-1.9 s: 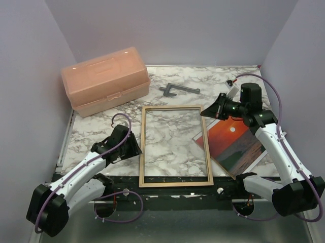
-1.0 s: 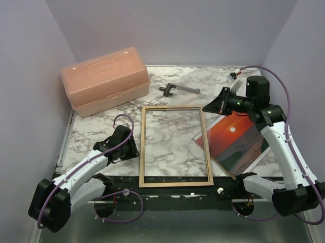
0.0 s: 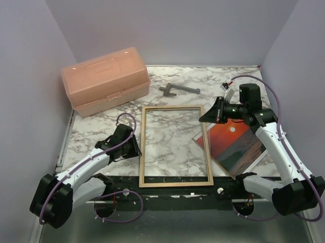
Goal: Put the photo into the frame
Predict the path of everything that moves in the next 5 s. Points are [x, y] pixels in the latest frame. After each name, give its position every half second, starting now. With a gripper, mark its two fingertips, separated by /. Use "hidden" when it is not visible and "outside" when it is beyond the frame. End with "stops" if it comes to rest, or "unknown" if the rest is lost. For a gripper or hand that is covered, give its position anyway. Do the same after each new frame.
clear plastic sheet: [184, 128] [182, 131] [180, 134] [179, 136] [178, 138] [177, 139] [176, 139] stops
robot's right gripper: [200, 119]/[200, 119] [197, 123]/[197, 123] [195, 126]/[195, 126] [194, 129]/[194, 129] [193, 131]/[193, 131] [191, 132]/[191, 132] [191, 132]/[191, 132] [190, 132]/[190, 132] [190, 133]/[190, 133] [191, 135]/[191, 135] [194, 137]/[194, 138]

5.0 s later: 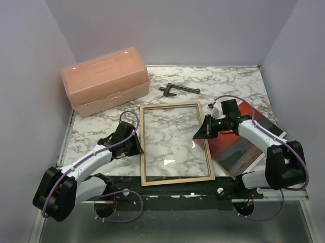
robot's left gripper: [141, 152]/[143, 152] [141, 152]/[143, 152] [141, 152]/[143, 152] [142, 152]/[144, 151] [142, 152]/[144, 151] [142, 152]/[144, 151] [142, 152]/[144, 151] [142, 152]/[144, 151] [142, 152]/[144, 151] [136, 155]/[144, 154] [137, 143]/[149, 142]
robot's right gripper: [194, 137]/[194, 138] [194, 139]/[194, 139] [193, 139]/[195, 140] [191, 138]/[198, 141] [189, 142]/[199, 144] [189, 144]/[200, 145] [190, 143]/[203, 145] [192, 141]/[205, 142] [197, 138]/[210, 140] [200, 139]/[213, 141] [202, 142]/[207, 143]

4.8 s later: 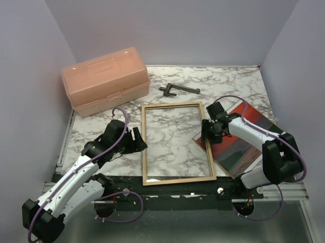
wooden picture frame: [176, 142] [168, 142] [161, 141] [157, 142] [157, 142] [157, 142] [157, 142] [157, 142] [157, 142] [156, 142] [154, 142]
clear plastic sheet: [176, 142] [168, 142] [161, 141] [157, 142] [157, 142] [157, 142] [157, 142] [157, 142] [157, 142] [156, 142] [154, 142]
sunset photo: [239, 138] [239, 138] [239, 138] [239, 138] [239, 138] [239, 138] [239, 138] [239, 138] [239, 138] [237, 135] [233, 131]
robot's left gripper: [135, 147]/[147, 146] [140, 140]/[151, 140] [141, 142]/[154, 141] [148, 143]/[160, 140] [149, 149]/[161, 144] [158, 146]/[171, 143] [172, 137]/[187, 138] [189, 123]/[205, 125] [198, 118]/[214, 118] [192, 123]/[209, 124] [189, 124]/[204, 126]
robot's right gripper: [201, 142]/[210, 143] [198, 142]/[203, 143] [188, 143]/[193, 144] [185, 142]/[191, 143] [186, 136]/[197, 139] [198, 128]/[213, 135] [216, 131]/[229, 143] [243, 133]/[253, 148] [261, 142]/[267, 159] [257, 143]/[264, 159] [256, 128]/[263, 142]

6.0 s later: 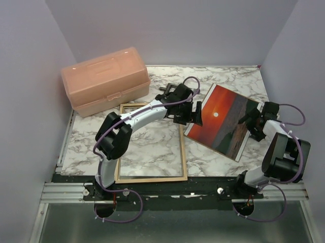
robot's left gripper: [186, 124]/[202, 124] [188, 123]/[203, 120] [190, 119]/[205, 117] [190, 121]/[205, 119] [188, 126]/[204, 123] [189, 127]/[205, 125] [186, 128]/[202, 126] [190, 128]/[204, 126] [190, 130]/[206, 128] [182, 124]/[197, 122] [185, 126]/[200, 124]
robot's right gripper: [240, 123]/[251, 136] [238, 128]/[249, 141] [238, 128]/[248, 142] [237, 128]/[248, 142] [236, 129]/[246, 142] [234, 129]/[245, 143] [234, 127]/[244, 140] [234, 126]/[243, 139] stops

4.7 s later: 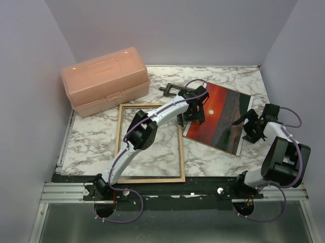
sunset photo: [219, 118] [218, 118] [218, 118] [218, 118] [218, 119] [218, 119] [218, 119] [218, 119] [218, 119] [214, 117] [212, 116]
dark metal crank handle: [178, 90] [178, 90] [177, 90] [177, 90] [177, 90] [177, 90] [177, 90] [177, 90] [176, 89] [171, 89] [168, 88]
robot's left gripper: [183, 125]/[199, 123] [185, 126]/[200, 124] [185, 127]/[201, 127] [185, 127]/[201, 127] [188, 129]/[204, 128] [192, 130]/[208, 130] [193, 132]/[208, 131] [194, 132]/[209, 131] [194, 132]/[209, 131] [197, 132]/[210, 131] [198, 132]/[211, 131]
robot's right gripper: [233, 124]/[243, 137] [233, 124]/[243, 137] [233, 124]/[243, 137] [233, 124]/[243, 137] [234, 124]/[243, 137] [237, 128]/[248, 141] [240, 128]/[246, 136] [241, 128]/[246, 135] [240, 128]/[245, 135] [239, 127]/[242, 130] [238, 122]/[238, 122]

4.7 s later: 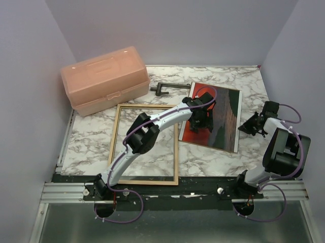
robot's left gripper: [198, 132]/[210, 131] [196, 132]/[211, 131] [180, 129]/[196, 125] [180, 128]/[196, 125] [180, 129]/[196, 126] [189, 129]/[203, 127] [189, 129]/[206, 126] [206, 135]/[218, 132] [188, 135]/[205, 132] [179, 130]/[196, 127] [178, 130]/[195, 127]
robot's right gripper: [239, 128]/[240, 128] [237, 122]/[237, 122] [221, 134]/[221, 134] [220, 131]/[220, 131] [223, 130]/[223, 131] [222, 130]/[222, 130] [226, 131]/[226, 131] [226, 131]/[226, 131] [228, 132]/[228, 132] [235, 132]/[235, 132] [240, 134]/[240, 135]

